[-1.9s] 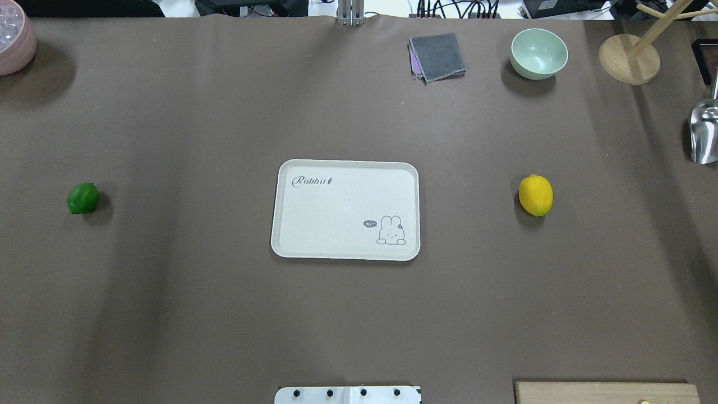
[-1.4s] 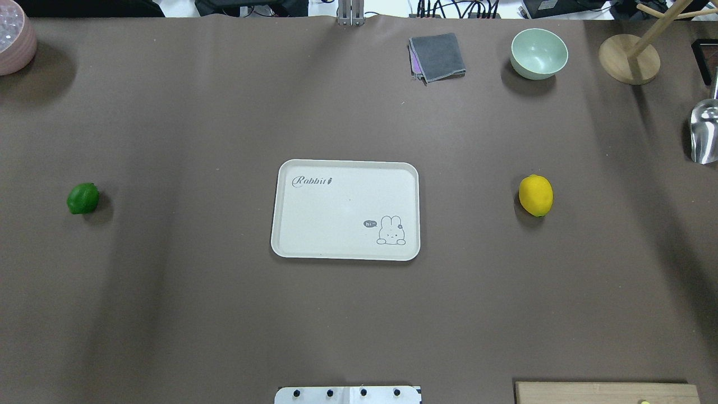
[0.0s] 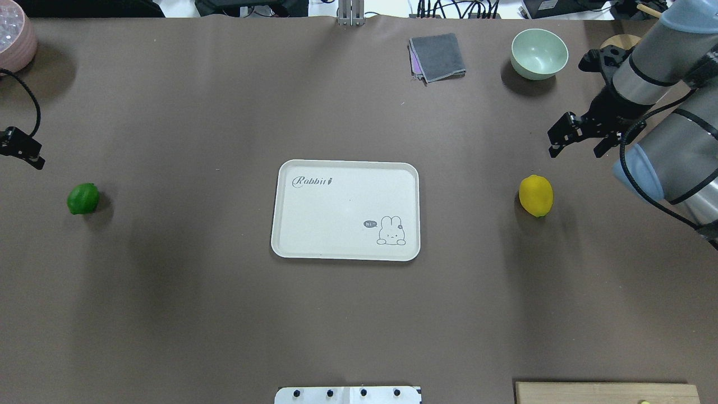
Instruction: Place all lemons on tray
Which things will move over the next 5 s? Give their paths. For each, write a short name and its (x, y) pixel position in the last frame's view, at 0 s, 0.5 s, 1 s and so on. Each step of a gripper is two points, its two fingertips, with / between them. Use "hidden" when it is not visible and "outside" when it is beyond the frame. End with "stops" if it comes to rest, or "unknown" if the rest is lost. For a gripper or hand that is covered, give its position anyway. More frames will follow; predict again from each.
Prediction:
yellow lemon: (536, 195) (536, 195) (536, 195) (537, 195) (537, 194) (518, 181) (475, 174) (435, 185) (410, 194) (403, 200) (397, 206)
green lemon: (83, 199) (83, 199) (83, 199) (83, 199) (83, 199) (83, 199) (88, 201) (88, 202) (93, 199) (113, 186) (138, 175)
robot's left gripper: outside/(38, 164) (5, 168)/(49, 171) (25, 168)/(67, 171) (39, 166)/(81, 169) (50, 168)/(90, 170) (65, 180)/(104, 182) (78, 197)/(115, 199) (76, 201)/(113, 204) (80, 209)/(103, 210) (76, 198)/(99, 198) (131, 181)/(154, 182)
robot's right gripper: (553, 154)/(595, 153) (530, 166)/(569, 164) (523, 180)/(560, 176) (520, 193)/(556, 188) (525, 198)/(550, 194) (510, 184)/(534, 181) (458, 173)/(485, 174) (418, 185)/(446, 187) (393, 196)/(420, 196) (387, 209)/(413, 208) (387, 190)/(425, 189)

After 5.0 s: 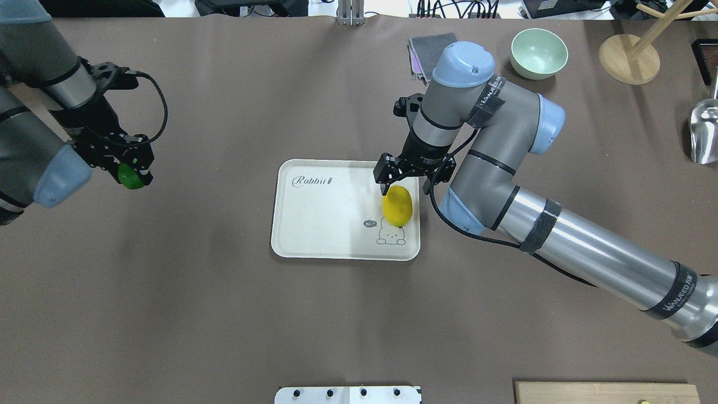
green lemon: (131, 174) (226, 190) (297, 208) (320, 215) (313, 212) (305, 209) stops
robot's left gripper: (125, 181)/(148, 182) (216, 192)/(235, 194) (304, 216)/(324, 217) (312, 221)/(333, 223) (276, 210)/(308, 211) (219, 177)/(264, 181) (82, 116)/(136, 129) outside outside outside outside
robot's right gripper: (386, 192)/(424, 191) (418, 156)/(455, 158) (488, 156)/(524, 158) (558, 160)/(594, 161) (618, 147)/(655, 144) (673, 136)/(714, 133) outside outside outside outside outside

